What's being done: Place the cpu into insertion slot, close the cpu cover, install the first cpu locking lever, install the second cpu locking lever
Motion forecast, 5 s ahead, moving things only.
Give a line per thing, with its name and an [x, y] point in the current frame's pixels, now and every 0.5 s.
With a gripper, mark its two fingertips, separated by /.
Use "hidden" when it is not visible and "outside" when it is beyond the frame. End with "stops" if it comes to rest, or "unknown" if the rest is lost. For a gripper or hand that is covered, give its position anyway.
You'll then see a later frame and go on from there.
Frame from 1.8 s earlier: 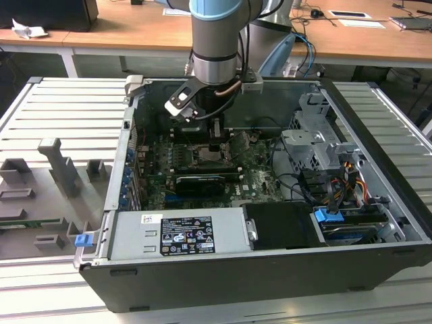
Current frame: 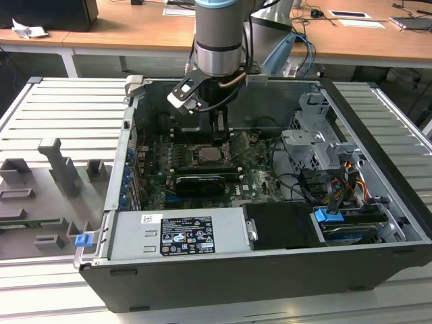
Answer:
gripper: [218, 147]/[218, 147] [218, 145]/[218, 145] [218, 144]/[218, 144] [218, 143]/[218, 143] [220, 143]/[220, 143] [220, 143]/[220, 142] [223, 142]/[223, 142] [223, 139]/[223, 139] [224, 138]/[224, 138] [226, 138]/[226, 138] [229, 138]/[229, 138]

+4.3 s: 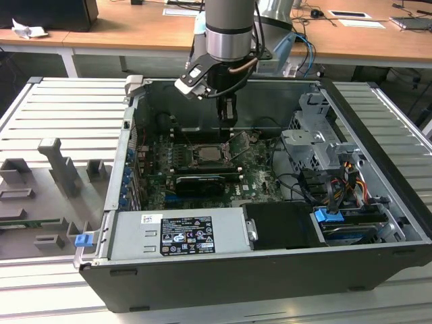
gripper: [225, 138]/[225, 138] [228, 138]/[228, 138] [231, 138]/[231, 138] [241, 138]/[241, 137] [244, 138]/[244, 138] [246, 138]/[246, 138] [249, 138]/[248, 138] [252, 138]/[252, 138] [254, 139]/[254, 138] stops

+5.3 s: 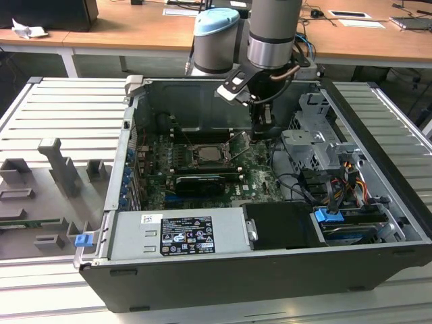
metal CPU socket cover: [237, 146] [236, 145] [234, 145] [232, 144] [230, 144] [228, 144] [226, 144] [224, 144] [222, 144] [216, 150] [211, 154]
gripper: [257, 141]/[257, 141] [256, 142]/[255, 142] [251, 142]/[251, 142] [247, 142]/[247, 142] [244, 142]/[244, 142] [241, 142]/[241, 142] [238, 142]/[238, 142] [235, 142]/[235, 142] [233, 142]/[233, 142] [231, 142]/[231, 142] [229, 143]/[229, 143]

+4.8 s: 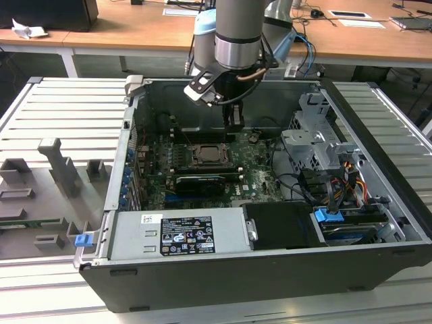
gripper: [230, 143]/[230, 142] [227, 143]/[227, 143] [222, 144]/[222, 144] [221, 144]/[221, 144] [219, 145]/[219, 145] [215, 145]/[215, 145] [213, 145]/[213, 145] [211, 145]/[211, 145] [211, 141]/[211, 141] [211, 135]/[211, 135] [212, 135]/[211, 134]

